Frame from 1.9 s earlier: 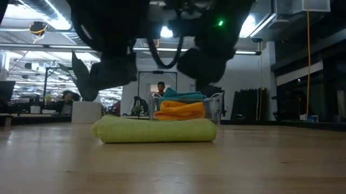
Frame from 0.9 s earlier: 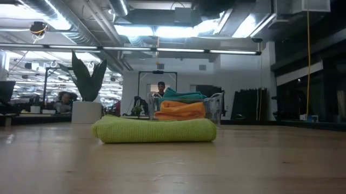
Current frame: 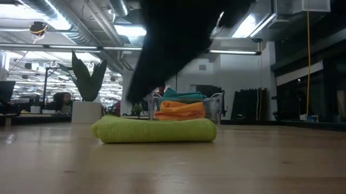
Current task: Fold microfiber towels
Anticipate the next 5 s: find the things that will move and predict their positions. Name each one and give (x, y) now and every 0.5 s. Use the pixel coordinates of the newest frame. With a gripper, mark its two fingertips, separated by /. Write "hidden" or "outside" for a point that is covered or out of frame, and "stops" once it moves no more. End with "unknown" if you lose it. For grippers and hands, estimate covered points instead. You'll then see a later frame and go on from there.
lime green microfiber towel: (155, 130) (155, 131) (184, 119) (186, 73) (185, 65) (183, 79) (183, 91) (183, 92) (184, 93) (185, 96) (187, 99)
robot's right gripper: (133, 102)/(139, 98) (145, 174)/(151, 162) (171, 125)/(171, 124) (187, 39)/(187, 39) (182, 51)/(182, 51) (182, 77)/(183, 77) (178, 88)/(179, 86) (169, 67)/(178, 67) (172, 99)/(184, 100) (173, 99)/(184, 100) (182, 64)/(190, 66)

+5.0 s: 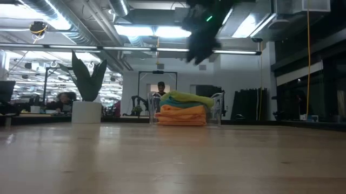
robot's left gripper: outside (119, 11)/(117, 10) (121, 42)/(118, 40) (100, 61)/(98, 59) (93, 69)/(91, 67) stops
robot's right gripper: (182, 64)/(190, 66) (258, 55)/(256, 61) (261, 57)/(256, 71) (259, 65)/(255, 73) (266, 85)/(261, 91) (274, 61)/(265, 69) (279, 53)/(267, 60) stops

